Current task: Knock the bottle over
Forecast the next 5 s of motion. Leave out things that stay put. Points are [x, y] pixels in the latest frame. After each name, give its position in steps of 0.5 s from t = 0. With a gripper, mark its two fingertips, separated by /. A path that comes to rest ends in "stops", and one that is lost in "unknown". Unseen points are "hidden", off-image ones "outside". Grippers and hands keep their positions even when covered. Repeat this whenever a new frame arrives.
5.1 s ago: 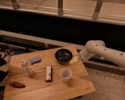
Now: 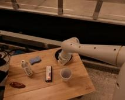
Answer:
robot's right gripper: [60, 66]/[60, 66] [57, 67]/[57, 67] [55, 69]/[56, 68] [53, 69]/[54, 69] [52, 69]/[53, 68] [52, 70]/[53, 69] [52, 70]/[53, 69] [52, 70]/[53, 70] [45, 65]/[46, 64] [30, 62]/[31, 61] [29, 62]/[30, 61]

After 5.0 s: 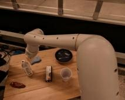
robot's right gripper: [29, 62]/[30, 61] [29, 62]/[30, 62] [29, 60]/[29, 60] [31, 58]/[31, 58] [34, 60]/[34, 59] [33, 61]/[34, 61] [36, 60]/[37, 59] [36, 60]/[37, 59] [34, 60]/[34, 60] [32, 63]/[32, 63] [31, 65]/[31, 65]

